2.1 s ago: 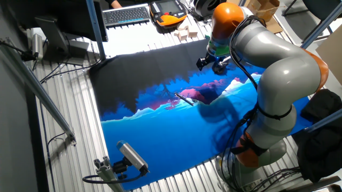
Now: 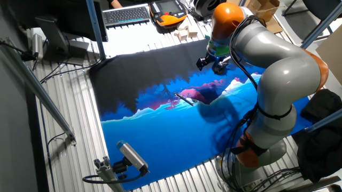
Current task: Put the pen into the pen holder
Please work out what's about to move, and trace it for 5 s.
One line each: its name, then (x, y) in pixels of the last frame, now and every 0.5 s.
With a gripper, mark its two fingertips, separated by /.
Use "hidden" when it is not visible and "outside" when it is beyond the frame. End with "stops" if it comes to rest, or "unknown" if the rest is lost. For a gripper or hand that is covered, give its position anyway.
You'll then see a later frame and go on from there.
gripper: (200, 69)/(213, 66) (200, 69)/(212, 67) (203, 69)/(210, 68) (205, 69)/(207, 69) (206, 69)/(206, 69) (206, 69)/(206, 69) (206, 69)/(206, 69) (206, 69)/(206, 69) (199, 71)/(199, 71) (192, 76)/(193, 76) (186, 82)/(190, 80)

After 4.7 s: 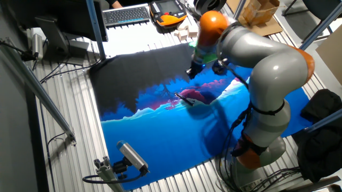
gripper: (191, 78)/(192, 77) (185, 82)/(189, 80) (183, 85)/(186, 83) (182, 86)/(183, 86) (180, 87)/(181, 86) (179, 87)/(179, 87) (179, 87)/(179, 87) (177, 91)/(181, 89) (177, 92)/(180, 90) stops

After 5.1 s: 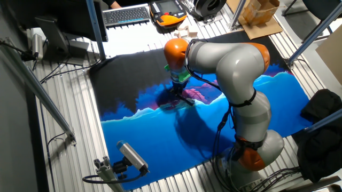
black pen: (184, 99) (184, 99) (184, 99) (184, 99) (183, 100) (183, 100) (184, 97) (187, 93) (190, 87) (194, 80) (198, 75)
gripper: (176, 95)/(180, 92) (176, 95)/(179, 93) (176, 95)/(179, 93) (176, 95)/(179, 93) (176, 95)/(179, 93) (177, 95)/(178, 93) (178, 93)/(179, 92) (181, 89)/(183, 87) (185, 82)/(186, 81) (188, 75)/(189, 74) (193, 69)/(194, 68)

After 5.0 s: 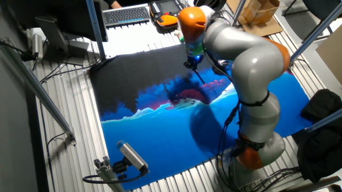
black pen: (198, 75) (203, 72) (205, 71) (203, 70) (202, 72) (202, 71) (207, 65) (210, 61) (212, 59) stops
gripper: (193, 69)/(194, 68) (198, 65)/(200, 64) (200, 63)/(202, 63) (200, 63)/(202, 63) (200, 63)/(202, 63) (200, 63)/(202, 63) (204, 58)/(206, 58) (208, 53)/(210, 53) (212, 51)/(213, 51) stops

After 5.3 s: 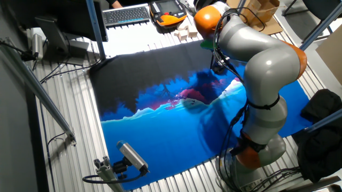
black pen: (213, 59) (215, 57) (218, 55) (220, 54) (220, 52) (219, 54) (220, 54) (221, 53) (222, 52) (222, 53) (221, 55)
gripper: (212, 50)/(214, 51) (212, 50)/(214, 51) (216, 47)/(218, 47) (220, 44)/(222, 45) (219, 44)/(221, 45) (220, 44)/(222, 44) (220, 44)/(222, 44) (222, 41)/(224, 41) (224, 38)/(226, 38) stops

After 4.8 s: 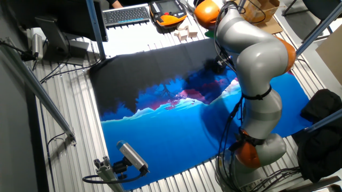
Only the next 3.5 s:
gripper: (223, 37)/(225, 38) (223, 39)/(225, 40) (222, 42)/(224, 43) (221, 44)/(223, 45) (221, 47)/(222, 47) (220, 49)/(221, 50) stops

